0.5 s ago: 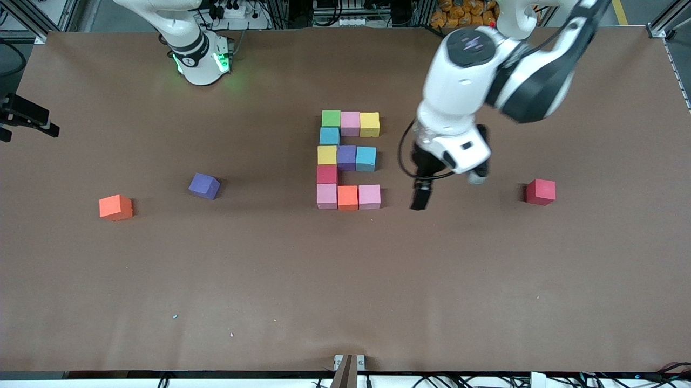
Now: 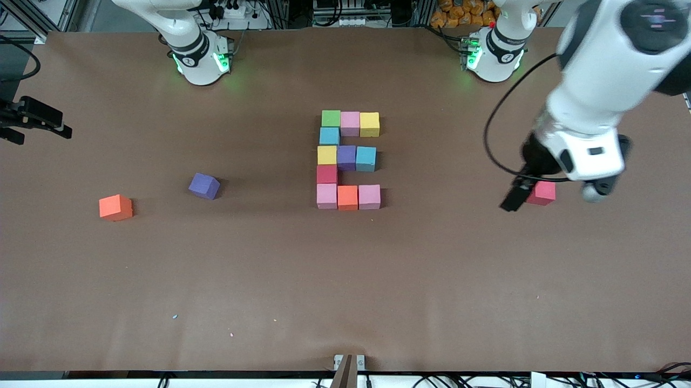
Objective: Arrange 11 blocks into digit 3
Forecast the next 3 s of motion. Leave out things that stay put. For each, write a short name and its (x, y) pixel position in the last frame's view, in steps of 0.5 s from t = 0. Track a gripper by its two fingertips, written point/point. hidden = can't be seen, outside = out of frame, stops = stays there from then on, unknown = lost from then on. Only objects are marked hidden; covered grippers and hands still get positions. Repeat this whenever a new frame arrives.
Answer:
robot's left gripper: (505, 209)/(522, 177) (570, 195)/(603, 174) (587, 187)/(627, 174) (594, 170)/(634, 158) (594, 156)/(636, 146) (590, 148)/(634, 142) (588, 146)/(634, 143)

